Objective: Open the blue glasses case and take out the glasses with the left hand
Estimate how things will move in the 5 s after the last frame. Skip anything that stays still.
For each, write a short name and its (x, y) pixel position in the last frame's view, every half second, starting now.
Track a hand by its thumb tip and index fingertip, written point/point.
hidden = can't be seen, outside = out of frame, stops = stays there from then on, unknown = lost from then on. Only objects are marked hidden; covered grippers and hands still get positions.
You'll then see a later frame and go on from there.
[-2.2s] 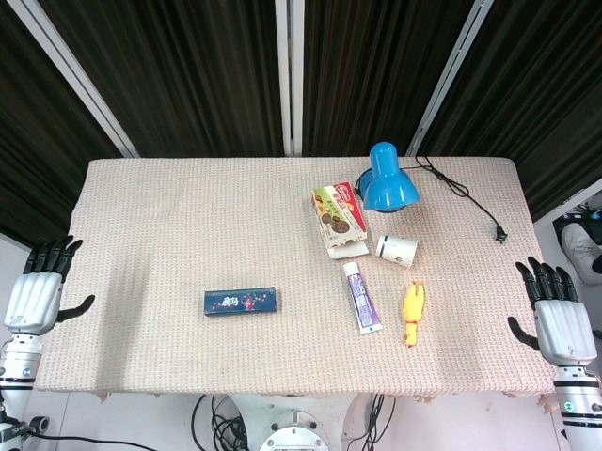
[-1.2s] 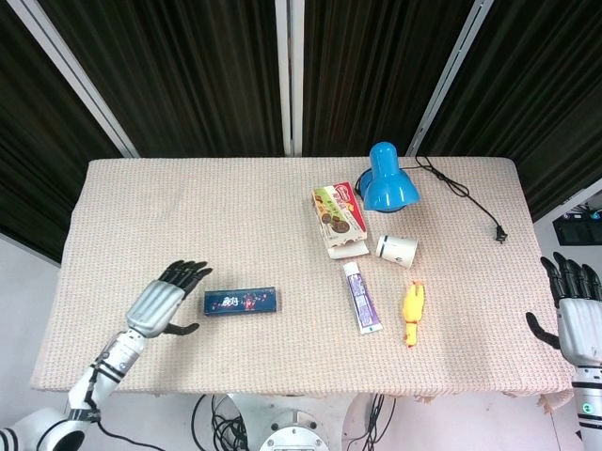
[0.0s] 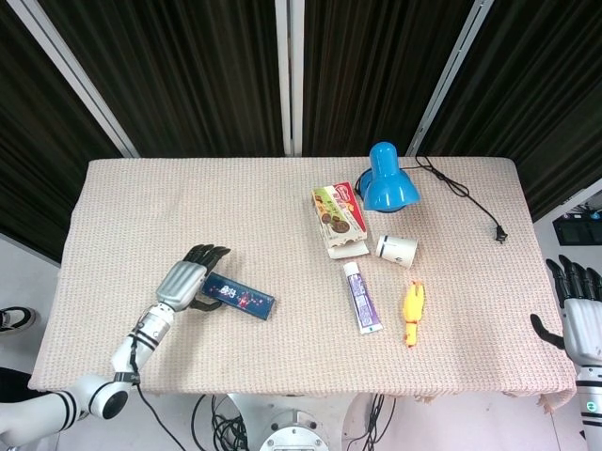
left robot hand: (220, 303)/(229, 250) (222, 308)/(236, 258) (227, 311)/(243, 267) (229, 312)/(245, 271) (230, 310)/(245, 272) (231, 309)/(245, 272) (231, 308)/(245, 273) (231, 307)/(244, 273) (231, 303)/(241, 273) stops

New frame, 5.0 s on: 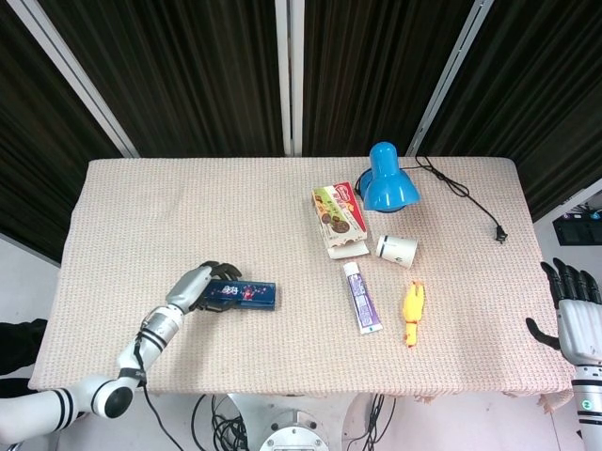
blue glasses case: (239, 294) (236, 293) (233, 289) (233, 284) (233, 282) (233, 282) (229, 294) (226, 300) (222, 301) (217, 300) (206, 302)
thin-framed glasses: hidden hidden (237, 295) (237, 295) (237, 295) (237, 295) (238, 303) (238, 307) (235, 306) (231, 303) (220, 297)
left robot hand: (235, 302)/(241, 275) (232, 299)/(235, 272) (223, 283)/(225, 252) (210, 279)/(216, 243) (199, 295)/(211, 257) (201, 317)/(218, 280) (209, 334)/(231, 295) (242, 333)/(266, 297) (250, 319)/(275, 289) (246, 303)/(271, 278) (228, 283)/(249, 259)
right robot hand: (528, 319)/(542, 263) (527, 319)/(540, 263) (525, 319)/(537, 263) (528, 318)/(542, 261) (534, 314)/(552, 257) (535, 312)/(553, 256) (532, 313)/(551, 256) (529, 314)/(547, 256) (528, 314)/(544, 258) (527, 314)/(542, 259) (523, 314)/(537, 258)

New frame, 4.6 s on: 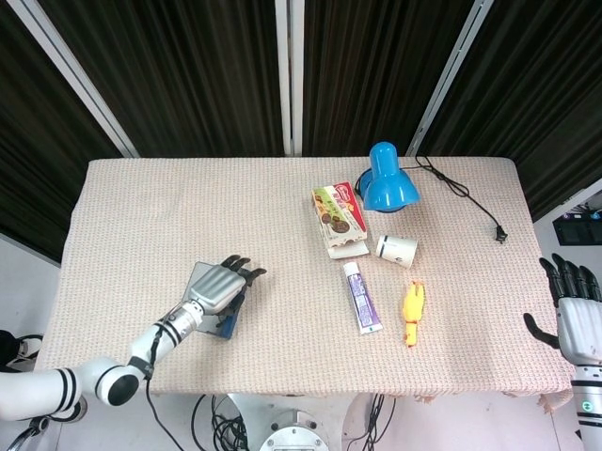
blue glasses case: (214, 300) (203, 302) (195, 312) (189, 324) (190, 331) (191, 332) (191, 332) (191, 332) (191, 332) (196, 331) (201, 327)
thin-framed glasses: (229, 301) (217, 296) (202, 299) (188, 306) (184, 315) (184, 316) (184, 316) (184, 316) (184, 316) (187, 317) (190, 315)
left robot hand: (243, 295)/(266, 272) (223, 278)/(242, 254) (200, 277)/(217, 252) (180, 280)/(195, 256) (180, 293)/(193, 262) (185, 303)/(196, 257) (189, 311)/(197, 265) (192, 310)/(197, 269) stops

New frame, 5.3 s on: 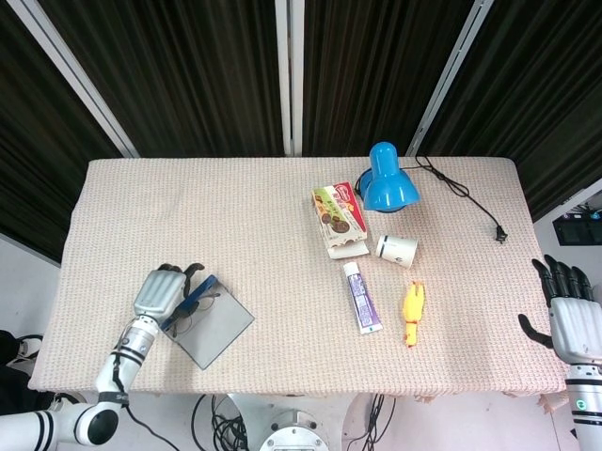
blue glasses case: (206, 320) (211, 305) (212, 297) (209, 291) stops
thin-framed glasses: (194, 311) (210, 307) (225, 311) (223, 304) (220, 301) (220, 301) (220, 301) (220, 301) (223, 303) (228, 310) (231, 318)
left robot hand: (198, 303)/(203, 267) (205, 291)/(214, 256) (208, 284)/(220, 252) (203, 277)/(213, 239) (203, 285)/(210, 239) (216, 307)/(220, 260) (223, 312)/(226, 268) (222, 310)/(225, 268) (227, 311)/(229, 270) (233, 314)/(238, 283) (238, 319)/(245, 291)
right robot hand: (520, 315)/(533, 260) (523, 314)/(536, 259) (524, 314)/(538, 259) (524, 315)/(538, 260) (525, 315)/(539, 260) (525, 315)/(540, 261) (527, 316)/(542, 262) (533, 316)/(551, 260) stops

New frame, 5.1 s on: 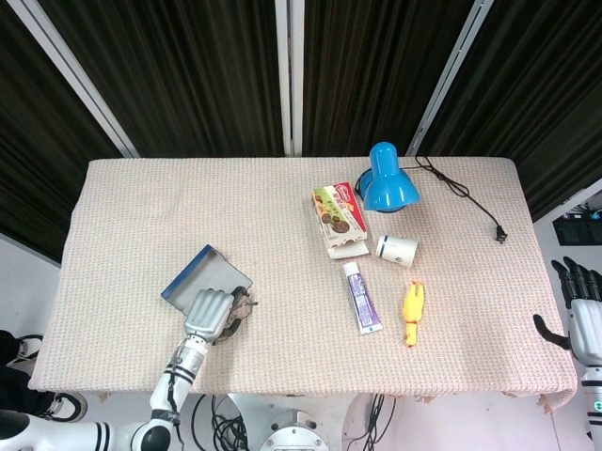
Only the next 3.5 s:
thin-framed glasses: (231, 319) (235, 314) (241, 314) (257, 313) (284, 317) (304, 320) stops
left robot hand: (239, 319)/(246, 292) (245, 318)/(245, 303) (247, 319)/(246, 310) (257, 319)/(255, 313) (281, 327)/(287, 311) (290, 330)/(305, 299) (239, 310)/(252, 256) (145, 288)/(144, 230)
right robot hand: (535, 316)/(553, 261) (535, 315)/(552, 260) (536, 315)/(553, 260) (538, 314)/(556, 259) (541, 314)/(561, 260) (544, 315)/(565, 260) (543, 314)/(563, 259) (539, 314)/(558, 259)

